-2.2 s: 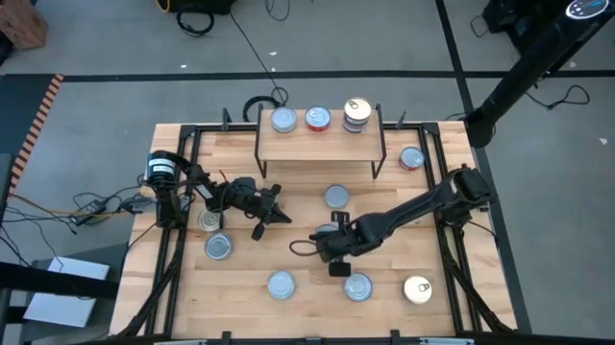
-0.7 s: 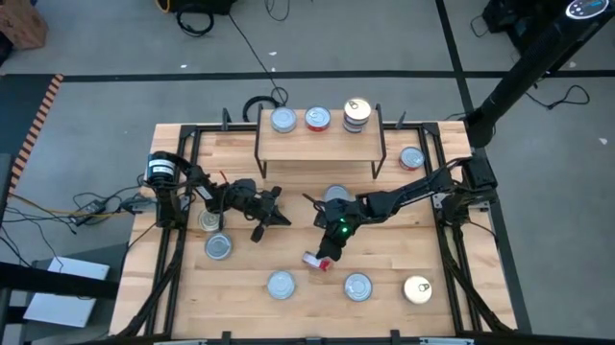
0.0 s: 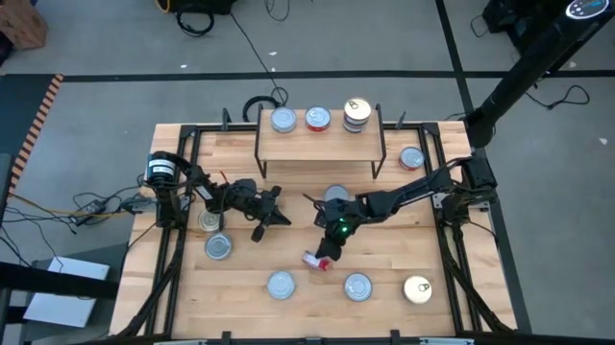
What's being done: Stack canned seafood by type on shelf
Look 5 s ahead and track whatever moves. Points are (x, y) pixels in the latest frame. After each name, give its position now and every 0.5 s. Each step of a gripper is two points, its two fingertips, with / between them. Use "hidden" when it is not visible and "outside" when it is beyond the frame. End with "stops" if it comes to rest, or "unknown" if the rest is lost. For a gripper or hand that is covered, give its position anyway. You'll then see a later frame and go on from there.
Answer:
red and pink labeled can: (317, 261) (316, 257) (316, 257) (316, 257) (317, 256) (317, 256) hidden hidden (319, 112) (316, 107) (319, 112)
robot's right gripper: (316, 258)/(317, 254) (312, 254)/(314, 247) (313, 254)/(315, 239) (320, 258)/(324, 241) (315, 269)/(320, 248) (319, 261)/(323, 244) (321, 255)/(321, 245) (320, 178)/(319, 170) (323, 119)/(323, 111) (322, 112)/(321, 104) (325, 117)/(324, 108)

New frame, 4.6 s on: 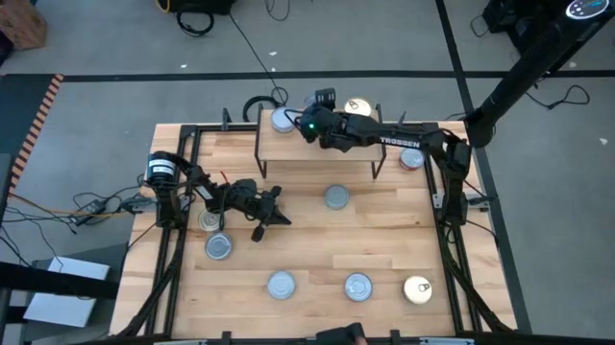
red and pink labeled can: (316, 106) (320, 113) (321, 115) (324, 119) (326, 121) (326, 127) (328, 135) stops
robot's right gripper: (322, 112)/(321, 104) (327, 120)/(326, 111) (322, 115)/(321, 107) (329, 124)/(329, 115) (332, 129)/(332, 120) (335, 139)/(335, 130) (336, 144)/(336, 135) (335, 149)/(335, 135) (334, 146)/(333, 130) (334, 153)/(334, 136) (335, 154)/(337, 139)

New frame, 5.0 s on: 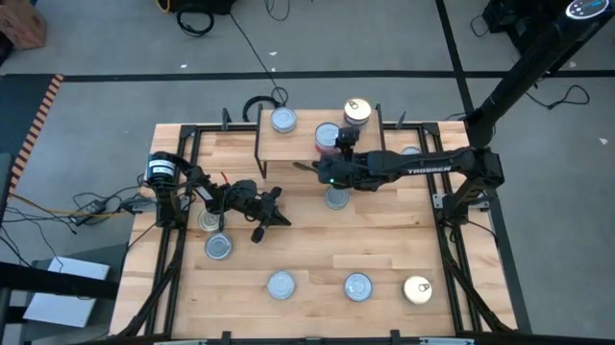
red and pink labeled can: (328, 135) (328, 135) (321, 127) (321, 125) (322, 121) stops
red labeled can: (328, 142) (328, 142) (321, 133) (321, 131) (322, 127) stops
robot's left gripper: (290, 225)/(290, 225) (290, 225)/(290, 225) (290, 225)/(290, 225) (290, 225)/(290, 225) (290, 224)/(290, 225) (290, 224)/(290, 225) (291, 224)/(290, 225) (290, 224)/(290, 225) (290, 242)/(290, 242) (279, 263)/(278, 265) (281, 264)/(277, 271)
robot's right gripper: (335, 154)/(337, 139) (336, 156)/(336, 155) (329, 143)/(330, 142) (323, 154)/(323, 154) (319, 139)/(319, 139) (325, 143)/(325, 142) (320, 132)/(321, 131) (318, 163)/(318, 162) (316, 214)/(316, 214) stops

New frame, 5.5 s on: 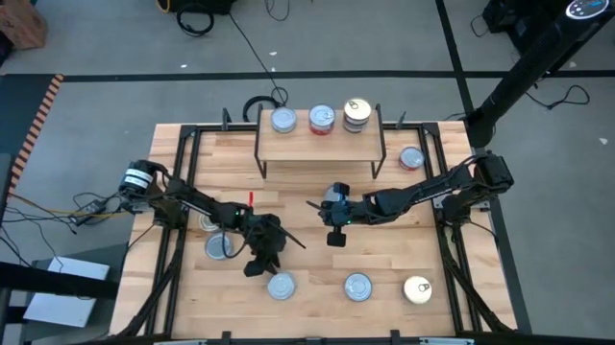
green labeled can: (281, 285) (280, 280) (279, 274) (279, 269) (279, 267) (280, 266) (280, 263) (281, 259) stops
robot's left gripper: (278, 267)/(276, 274) (279, 268)/(279, 268) (282, 260)/(282, 260) (283, 258)/(283, 258) (284, 256)/(284, 256) (285, 255)/(285, 255) (286, 254)/(286, 254) (286, 250)/(286, 250) (288, 249)/(288, 249) (289, 247)/(289, 247) (286, 241)/(286, 241)
robot's right gripper: (319, 215)/(319, 215) (318, 216)/(319, 215) (319, 216)/(319, 216) (319, 216)/(319, 216) (318, 216)/(319, 216) (318, 216)/(318, 216) (309, 232)/(310, 231) (306, 248)/(307, 237) (290, 259)/(292, 240) stops

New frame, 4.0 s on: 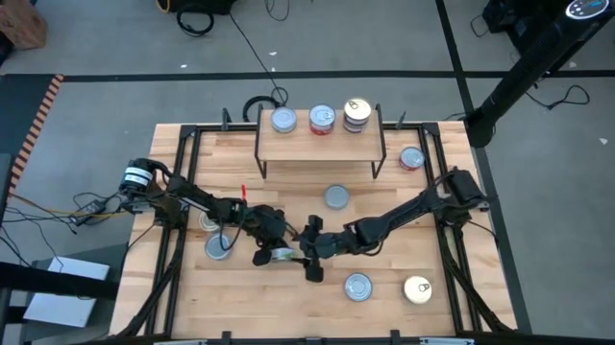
green labeled can: (283, 255) (281, 255) (280, 255) (279, 255) (280, 254) (283, 253) (287, 252) (290, 251) (290, 246) (288, 232) (286, 218)
robot's left gripper: (288, 249)/(288, 249) (289, 247)/(289, 247) (286, 241)/(286, 241) (272, 243)/(271, 248) (273, 241)/(271, 258) (278, 245)/(276, 264) (280, 241)/(279, 259) (283, 242)/(282, 256) (284, 244)/(283, 260) (285, 246)/(284, 256) (286, 215)/(286, 224)
robot's right gripper: (290, 259)/(292, 240) (286, 260)/(287, 243) (289, 259)/(289, 241) (299, 249)/(300, 231) (302, 246)/(304, 229) (302, 246)/(304, 229) (303, 245)/(304, 229) (305, 242)/(305, 241) (306, 250)/(306, 249) (305, 251)/(305, 250) (316, 241)/(316, 240)

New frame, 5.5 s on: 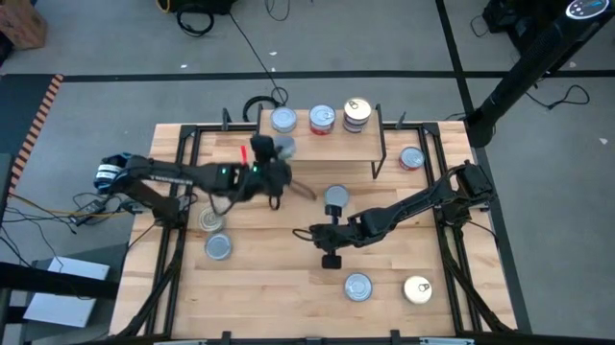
green labeled can: (283, 148) (283, 120) (290, 119) (288, 118) (286, 118) (284, 118) (283, 116) stops
robot's left gripper: (281, 148)/(283, 156) (282, 122)/(284, 131) (289, 118)/(290, 126) (288, 117)/(289, 125) (282, 117)/(283, 124) (282, 113)/(284, 128) (280, 111)/(282, 126) (281, 106)/(284, 122) (282, 111)/(284, 127) (283, 108)/(286, 123) (288, 114)/(290, 127)
robot's right gripper: (315, 238)/(315, 238) (306, 211)/(306, 211) (309, 200)/(309, 200) (309, 202)/(309, 202) (308, 202)/(308, 202) (307, 204)/(307, 204) stops

